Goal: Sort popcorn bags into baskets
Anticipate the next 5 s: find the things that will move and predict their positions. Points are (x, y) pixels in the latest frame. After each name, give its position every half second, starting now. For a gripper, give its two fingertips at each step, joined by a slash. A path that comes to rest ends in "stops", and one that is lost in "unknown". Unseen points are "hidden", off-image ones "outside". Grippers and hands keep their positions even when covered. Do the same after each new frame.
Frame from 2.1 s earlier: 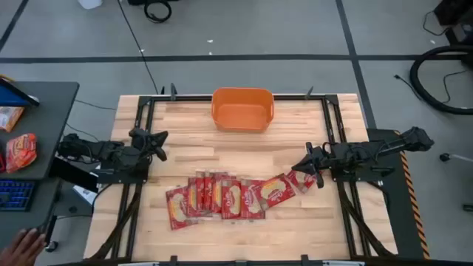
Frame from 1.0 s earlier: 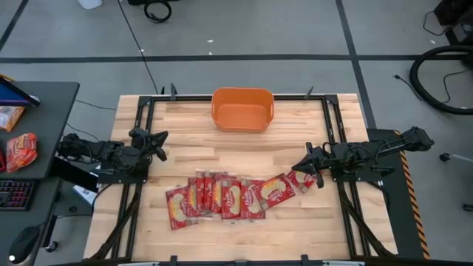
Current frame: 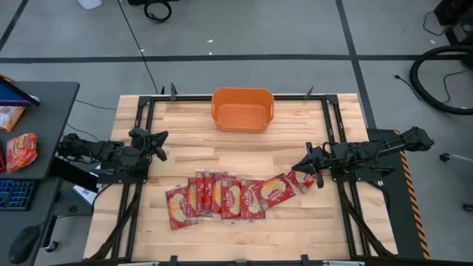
robot's left gripper: (168, 132)/(169, 132) (168, 130)/(169, 130) (168, 128)/(169, 128) (166, 122)/(166, 122) (176, 125)/(176, 125) (188, 133)/(187, 133) (198, 138)/(199, 140) (203, 142)/(204, 145) stops
robot's right gripper: (291, 169)/(291, 168) (291, 169)/(291, 168) (291, 169)/(291, 168) (301, 125)/(301, 125) (304, 117)/(304, 117) (275, 127)/(275, 126) (260, 133)/(260, 133) (289, 169)/(289, 168) (311, 178)/(311, 174) (312, 186)/(311, 179) (311, 184)/(309, 178)

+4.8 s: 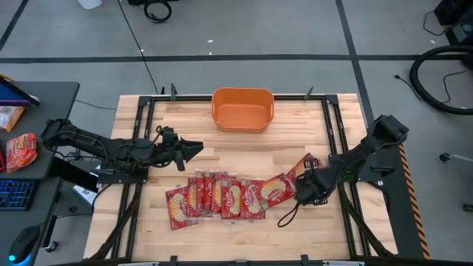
red popcorn bag: (305, 172) (302, 173) (287, 168) (260, 135) (248, 117) (245, 117) stops
robot's left gripper: (203, 143)/(205, 146) (203, 143)/(205, 146) (203, 142)/(205, 145) (203, 141)/(204, 144) (202, 142)/(204, 146) (202, 146)/(204, 150) (202, 151)/(204, 154) (202, 151)/(204, 154) (202, 153)/(204, 157) stops
robot's right gripper: (312, 184)/(310, 177) (305, 182)/(305, 180) (293, 180)/(293, 180) (255, 148)/(255, 148) (243, 116)/(243, 116) (245, 116)/(247, 112) (250, 152)/(249, 146) (272, 193)/(269, 186) (267, 194)/(263, 186) (267, 189)/(264, 183) (267, 187)/(265, 183)

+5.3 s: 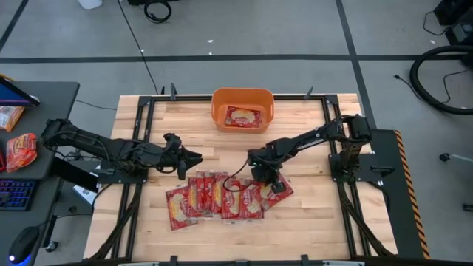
red popcorn bag: (272, 191) (254, 157) (240, 110) (239, 105) (238, 109) stops
red popcorn bag: (252, 199) (252, 199) (254, 199) (254, 199) (254, 199) (254, 199) (254, 199) (251, 199) (241, 199) (251, 198) (265, 197)
robot's left gripper: (202, 155)/(204, 159) (202, 154)/(204, 158) (202, 154)/(204, 158) (203, 155)/(205, 159) (216, 172)/(218, 176) (216, 182)/(218, 186) (206, 192)/(207, 197) (201, 193)/(203, 198) (203, 197)/(205, 202) (203, 200)/(205, 205) (204, 202)/(206, 207)
robot's right gripper: (266, 185)/(266, 184) (250, 152)/(250, 152) (240, 99)/(240, 99) (244, 104)/(245, 100) (246, 151)/(244, 145) (261, 192)/(258, 185) (260, 199)/(261, 192) (267, 202)/(267, 195) (234, 197)/(234, 190) (250, 191)/(251, 184) (263, 202)/(267, 195)

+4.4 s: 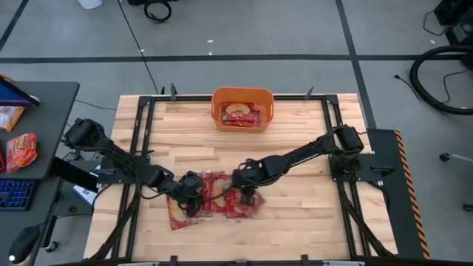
red popcorn bag: (248, 198) (262, 197) (276, 196) (279, 196) (279, 196) (277, 195) (271, 192) (259, 192) (249, 154) (239, 118) (239, 113)
robot's left gripper: (203, 199)/(205, 204) (203, 202)/(205, 207) (204, 202)/(206, 207) (202, 207)/(203, 212) (202, 206)/(203, 211) (202, 207)/(203, 212) (201, 208)/(202, 213) (204, 209)/(205, 214) (212, 205)/(212, 210) (214, 201)/(215, 205) (215, 198)/(216, 201)
robot's right gripper: (241, 190)/(243, 183) (261, 199)/(265, 193) (268, 198)/(274, 193) (266, 199)/(272, 195) (265, 201)/(270, 197) (265, 204)/(270, 200) (269, 202)/(270, 200) (265, 197)/(265, 196) (253, 164)/(253, 164) (242, 122)/(242, 122) (244, 118)/(244, 112)

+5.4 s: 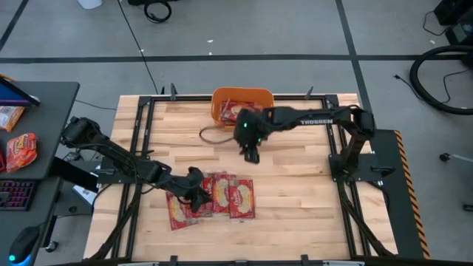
red popcorn bag: (241, 199) (241, 199) (241, 199) (242, 199) (244, 199) (243, 181) (236, 137) (233, 111) (236, 112) (239, 112) (240, 112)
red popcorn bag: (225, 194) (225, 194) (225, 194) (225, 194) (225, 194) (226, 193) (230, 193) (233, 193) stops
robot's left gripper: (210, 196)/(212, 200) (209, 196)/(210, 201) (208, 201)/(209, 205) (206, 203)/(207, 208) (205, 205)/(206, 209) (204, 206)/(205, 210) (205, 203)/(207, 207) (206, 203)/(207, 208) (206, 203)/(207, 208) (206, 204)/(207, 208) (208, 200)/(209, 204)
robot's right gripper: (240, 156)/(240, 149) (241, 191)/(240, 180) (240, 186)/(239, 178) (240, 189)/(238, 180) (243, 188)/(242, 184) (246, 178)/(246, 177) (240, 126)/(240, 126) (246, 99)/(247, 99) (257, 102)/(257, 102) (252, 105)/(255, 105) (238, 137)/(241, 133)

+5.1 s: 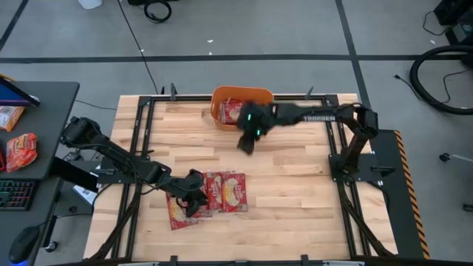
red popcorn bag: (234, 193) (234, 193) (236, 193) (235, 194) (233, 200) (237, 207) (242, 210) stops
robot's left gripper: (208, 199)/(209, 204) (200, 205)/(200, 210) (197, 204)/(198, 208) (202, 198)/(203, 203) (203, 198)/(205, 203) (204, 201)/(206, 205) (207, 210)/(208, 215) (209, 212)/(209, 217) (213, 220)/(214, 225) (229, 222)/(230, 228) (231, 210)/(232, 216)
robot's right gripper: (237, 148)/(239, 143) (242, 184)/(242, 175) (249, 191)/(250, 181) (249, 195)/(251, 186) (235, 199)/(236, 191) (240, 200)/(241, 193) (249, 208)/(252, 201) (252, 211)/(260, 201) (246, 212)/(254, 203) (243, 209)/(251, 201) (249, 215)/(256, 205)

